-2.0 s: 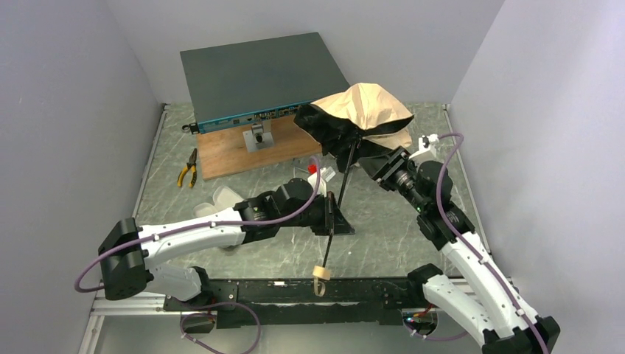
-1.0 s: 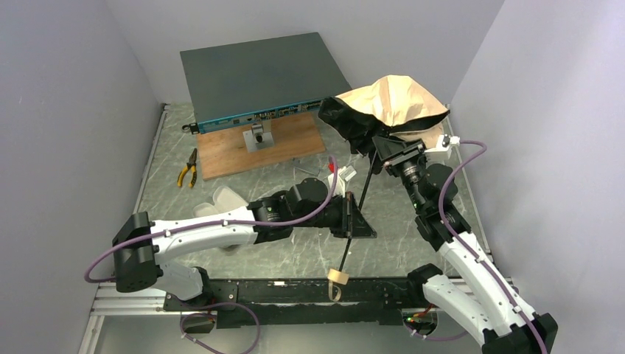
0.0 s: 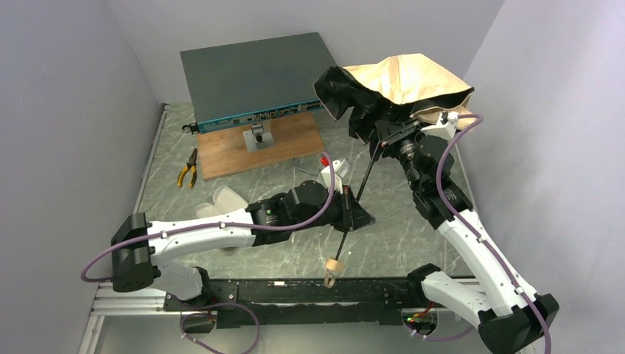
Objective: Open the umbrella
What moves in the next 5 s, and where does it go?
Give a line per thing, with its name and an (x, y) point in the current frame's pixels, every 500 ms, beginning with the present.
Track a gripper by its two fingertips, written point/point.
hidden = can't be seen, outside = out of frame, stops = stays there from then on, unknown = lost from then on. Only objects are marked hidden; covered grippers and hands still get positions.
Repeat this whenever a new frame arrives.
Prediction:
beige umbrella with black lining: (394, 104) (381, 88) (410, 61) (420, 49) (421, 106) (426, 104) (452, 59) (463, 56) (457, 80) (446, 77) (453, 86)
robot's left gripper: (375, 223)/(376, 223) (368, 213)/(369, 213) (376, 204)/(377, 204) (380, 203)/(381, 203) (368, 249)/(369, 249) (384, 227)/(385, 227) (404, 202)/(405, 203) (401, 235)/(402, 236) (384, 231)/(386, 232) (375, 216)/(376, 216) (369, 215)/(370, 216)
robot's right gripper: (383, 119)/(385, 121) (376, 106)/(378, 108) (404, 78)/(406, 81) (415, 58)/(418, 61) (422, 142)/(426, 144) (426, 107)/(428, 110) (467, 36)/(469, 38) outside/(542, 2) (465, 48)/(470, 61) (417, 96)/(423, 109) (415, 102)/(420, 110)

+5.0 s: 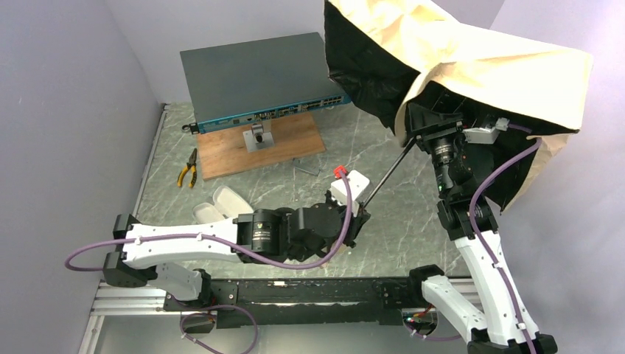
beige umbrella with black lining: (453, 86) (437, 84) (425, 104) (418, 123) (394, 107) (377, 83) (382, 78) (386, 80) (391, 82) (396, 49) (396, 86)
robot's left gripper: (369, 216)/(370, 216) (359, 221)/(361, 222) (360, 197)/(381, 217) (380, 212)/(385, 220) (377, 208)/(378, 209) (380, 197)/(381, 198) (385, 197)/(386, 198) (387, 198)/(388, 199) (385, 200)/(387, 201) (394, 200)/(395, 201) (399, 198)/(401, 199)
robot's right gripper: (415, 102)/(420, 110) (413, 78)/(419, 84) (388, 100)/(392, 102) (373, 106)/(377, 103) (360, 116)/(364, 111) (367, 119)/(370, 118) (378, 101)/(380, 101) (375, 93)/(377, 93) (379, 93)/(380, 93) (391, 63)/(393, 64) (400, 53)/(402, 53)

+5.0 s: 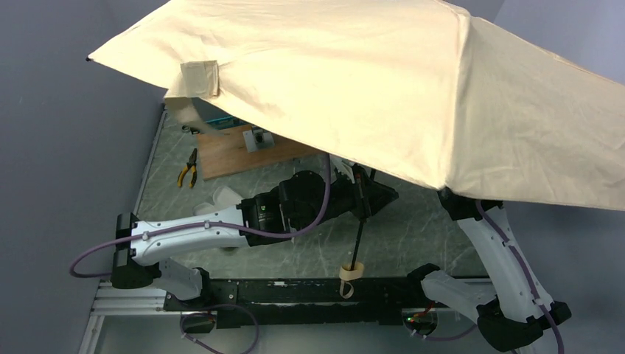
beige umbrella with black lining: (396, 86) (396, 78) (421, 37) (424, 55) (429, 134) (420, 170) (418, 170) (420, 165) (416, 151) (401, 109) (388, 89)
robot's left gripper: (398, 199)/(400, 200) (405, 182)/(407, 182) (423, 216)/(424, 217) (419, 226)/(420, 228) (398, 239)/(399, 241) (375, 227)/(390, 241) (377, 227)/(379, 229) (372, 222)/(373, 223) (371, 217)/(373, 218) (345, 198)/(373, 225) (303, 147)/(334, 170)
robot's right gripper: (398, 54)/(400, 54) (399, 13)/(401, 13) outside outside (440, 44)/(440, 44) (420, 59)/(420, 58) (423, 60)/(423, 59) (417, 75)/(416, 70) (399, 86)/(399, 86) (366, 66)/(366, 66) (350, 66)/(350, 65)

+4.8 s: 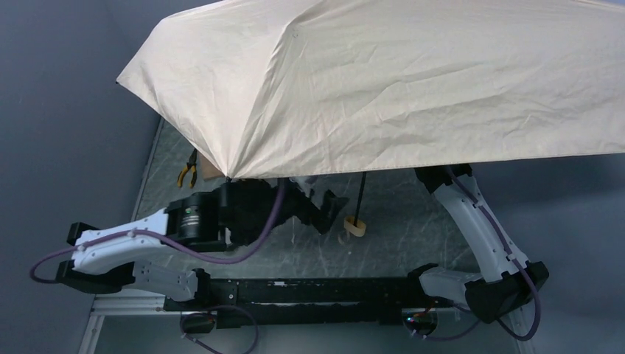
beige umbrella with black lining: (391, 80) (381, 109) (381, 163) (384, 172) (383, 174) (373, 147) (369, 119) (369, 112) (370, 104) (380, 81) (399, 29)
robot's left gripper: (318, 170)/(349, 198) (329, 136)/(348, 159) (373, 145)/(369, 165) (375, 154)/(370, 165) (378, 161)/(378, 162) (374, 162)/(374, 162) (371, 151)/(371, 151) (370, 151)/(370, 151) (372, 149)/(372, 149) (370, 138)/(381, 153) (327, 143)/(349, 163)
robot's right gripper: (353, 65)/(353, 65) (353, 65)/(353, 64) (354, 81)/(353, 80) (354, 90)/(353, 89) (345, 96)/(344, 95) (358, 113)/(358, 93) (363, 151)/(372, 136) (350, 164)/(354, 158) (346, 166)/(347, 163) (350, 163)/(350, 163) (348, 123)/(348, 123)

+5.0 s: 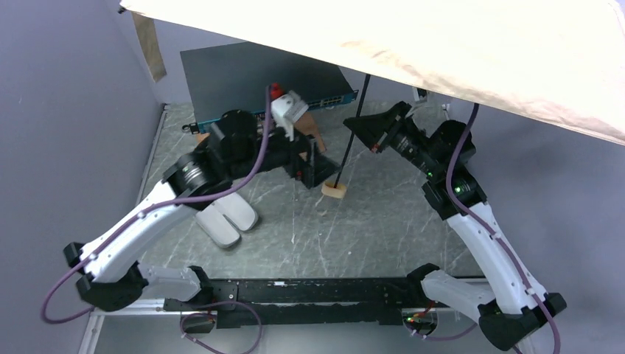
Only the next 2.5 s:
beige umbrella with black lining: (400, 24) (400, 12) (424, 33) (433, 78) (415, 105) (400, 127)
robot's left gripper: (319, 147)/(341, 167) (255, 191)/(280, 207) (233, 214)/(259, 227) (237, 217)/(263, 229) (233, 212)/(261, 221) (223, 209)/(252, 216)
robot's right gripper: (347, 118)/(348, 118) (339, 101)/(339, 101) (353, 112)/(353, 112) (356, 133)/(356, 133) (353, 142)/(363, 143) (353, 139)/(372, 139)

